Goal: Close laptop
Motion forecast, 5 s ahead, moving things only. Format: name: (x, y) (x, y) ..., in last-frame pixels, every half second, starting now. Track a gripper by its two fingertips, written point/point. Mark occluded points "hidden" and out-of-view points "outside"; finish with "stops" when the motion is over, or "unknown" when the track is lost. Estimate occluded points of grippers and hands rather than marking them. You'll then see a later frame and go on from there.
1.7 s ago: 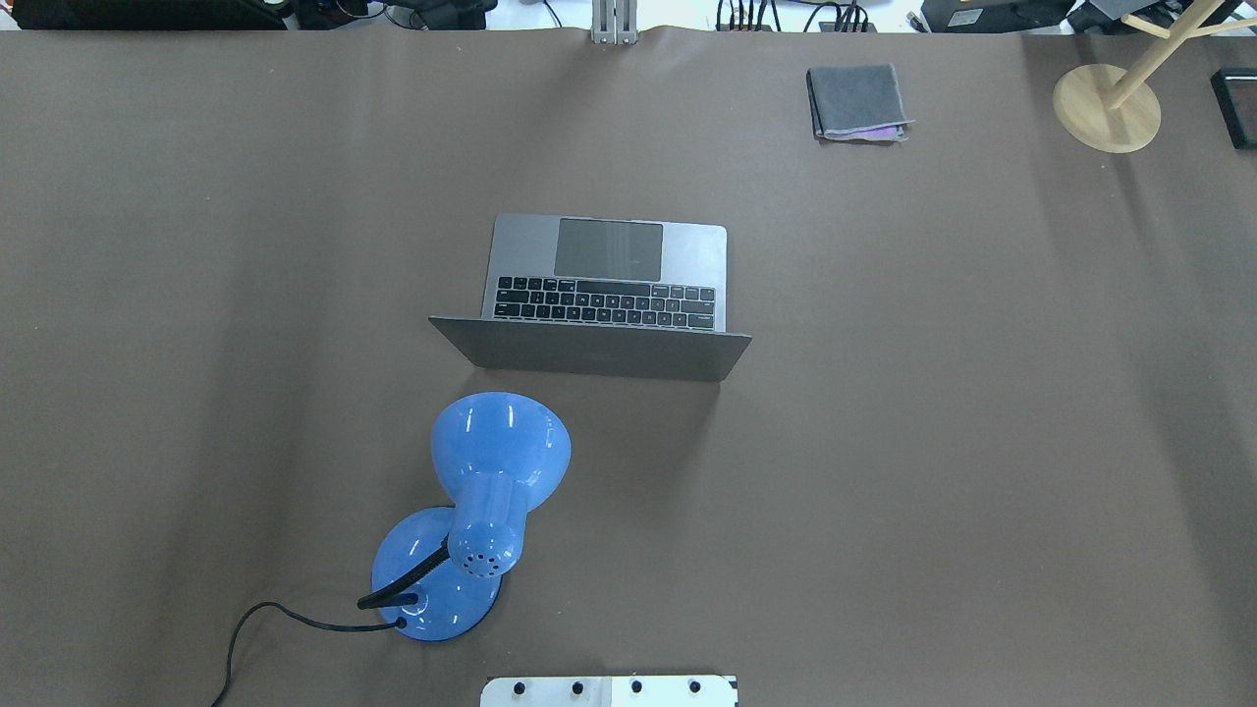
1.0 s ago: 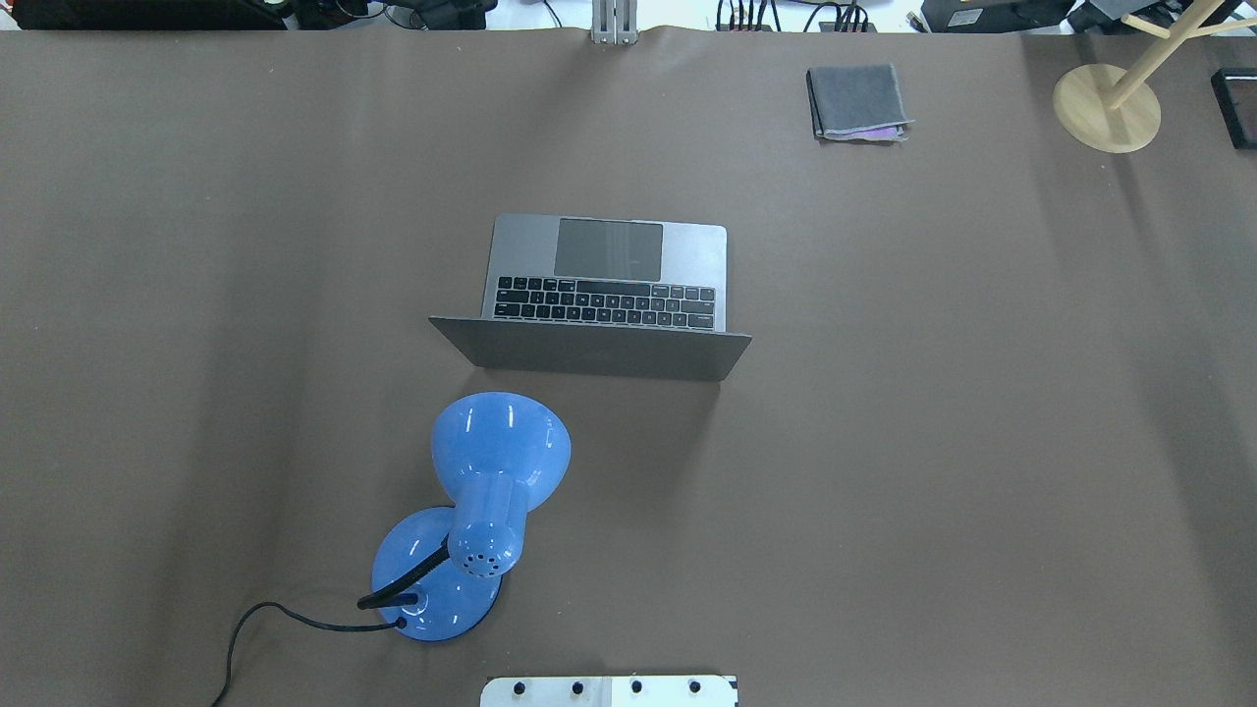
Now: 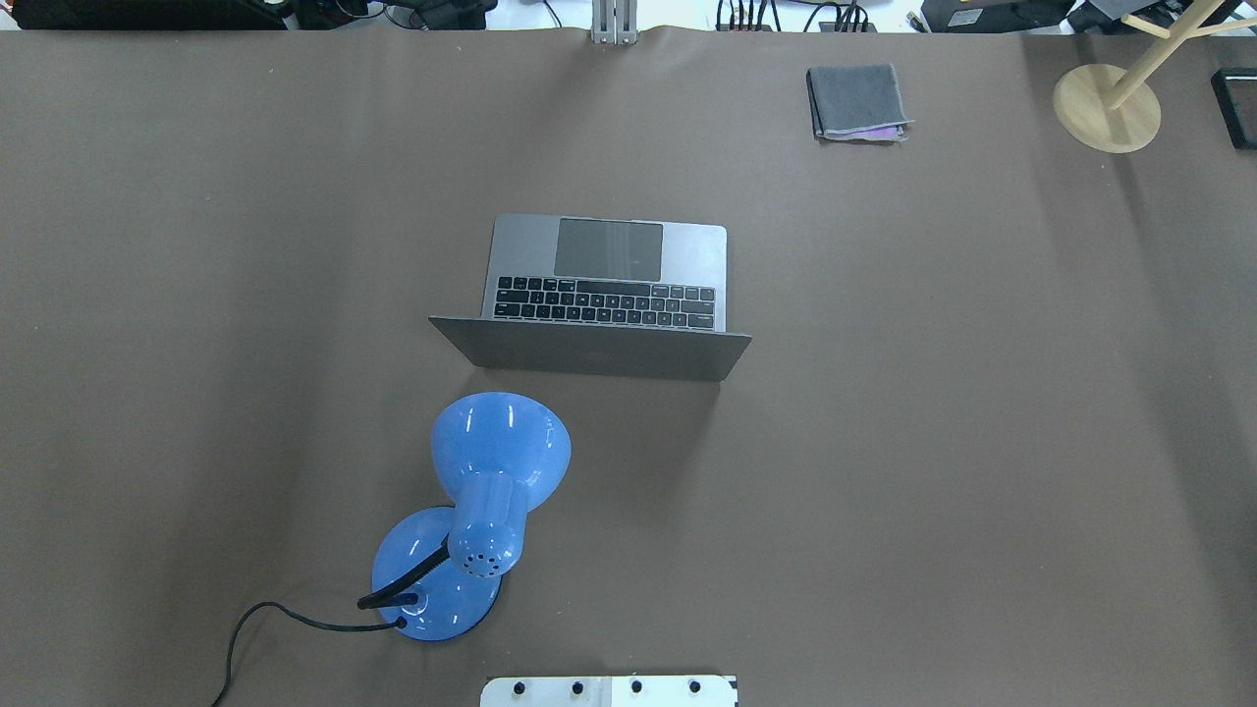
robot's left gripper: outside outside outside (134, 226)/(172, 253) (264, 332)/(298, 349) (364, 413)/(400, 430) (436, 433)/(447, 436) (474, 427)/(474, 427) (489, 406)/(489, 406) (477, 355)/(477, 355) (483, 335)/(483, 335)
robot's right gripper: outside outside (1157, 279)/(1213, 268) (983, 313)/(1033, 316) (859, 396)/(907, 400) (776, 443)/(818, 447) (756, 435)/(756, 435) (717, 412)/(717, 412) (716, 391)/(716, 391) (713, 361)/(713, 361) (711, 334)/(711, 334)

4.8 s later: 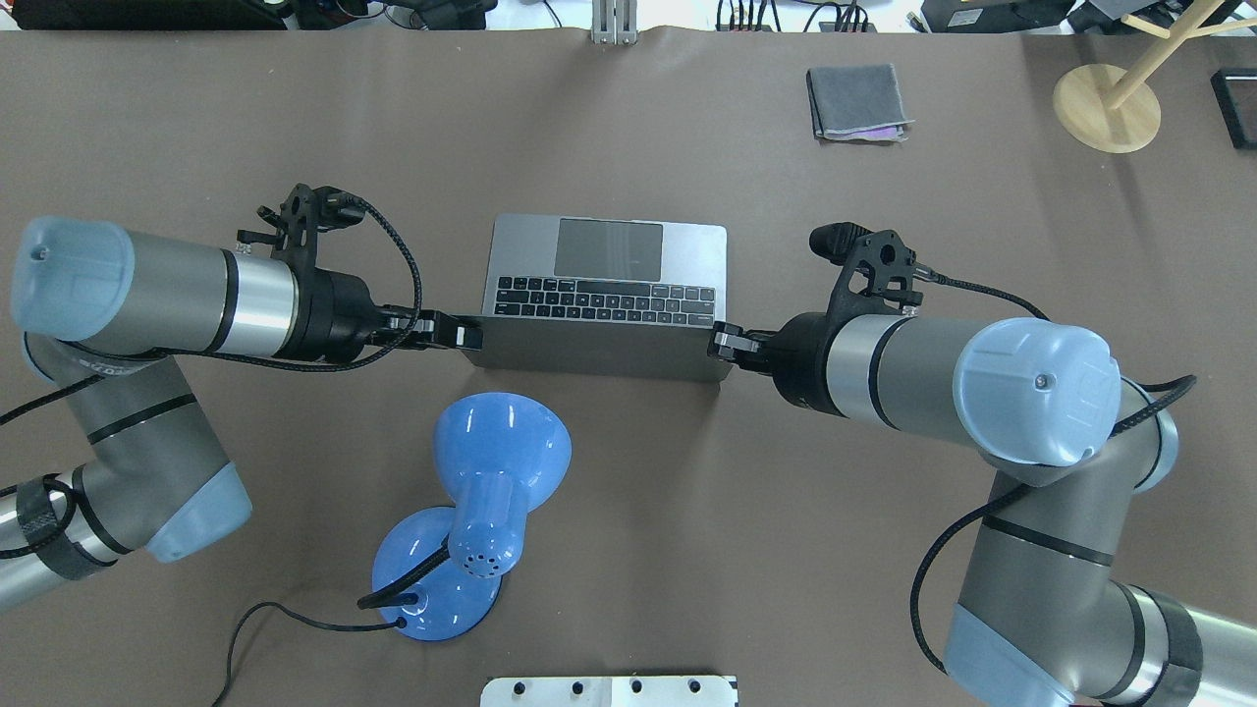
robot's left gripper: (480, 341)/(480, 341) (483, 327)/(483, 327) (493, 297)/(493, 297) (485, 253)/(485, 253) (489, 232)/(489, 232) (494, 219)/(494, 219) (496, 217)/(496, 217) (504, 213)/(504, 213) (519, 216)/(519, 216) (442, 205)/(473, 200) (237, 163)/(315, 175)
robot's right gripper: (711, 347)/(711, 347) (711, 316)/(711, 316) (717, 294)/(717, 294) (715, 272)/(715, 272) (704, 234)/(704, 234) (692, 222)/(692, 222) (694, 228)/(694, 228) (687, 225)/(687, 225) (683, 217)/(683, 218) (734, 214)/(770, 225) (864, 233)/(947, 244)

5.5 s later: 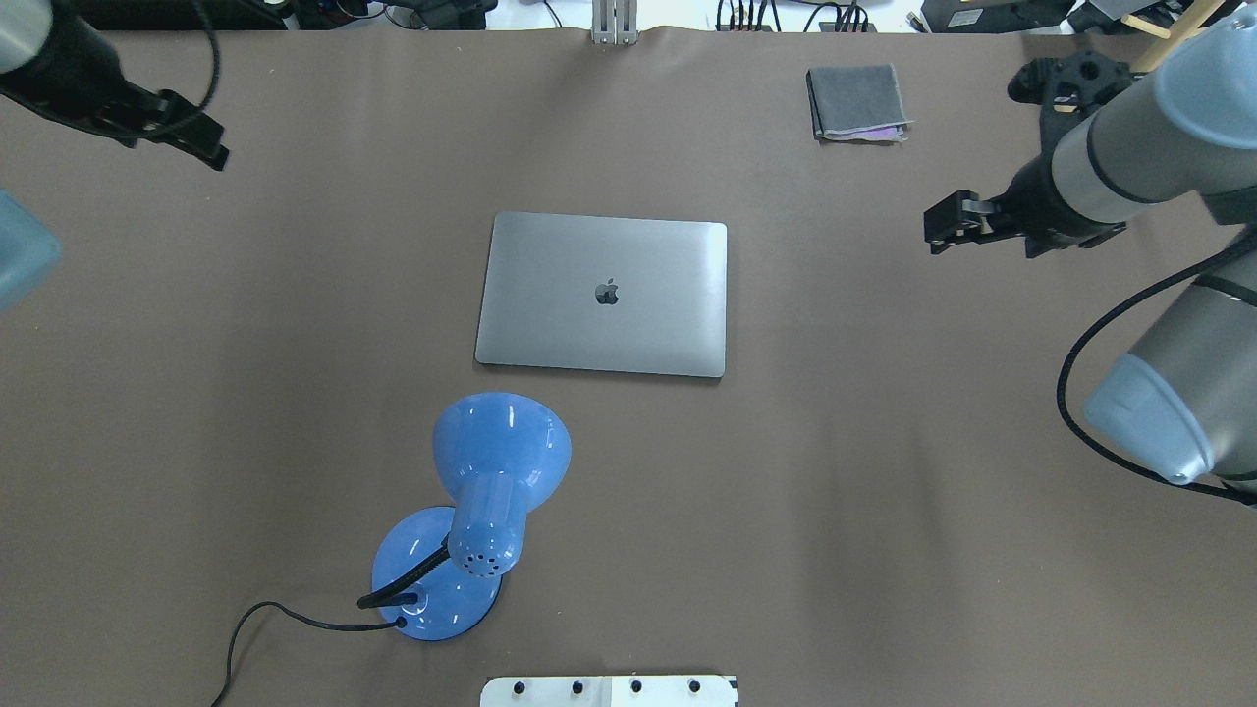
robot's left gripper: (4, 102)/(89, 130) outside outside outside outside outside outside outside stops
robot's right gripper: (1043, 241)/(1136, 234) outside outside outside outside outside outside outside outside outside outside

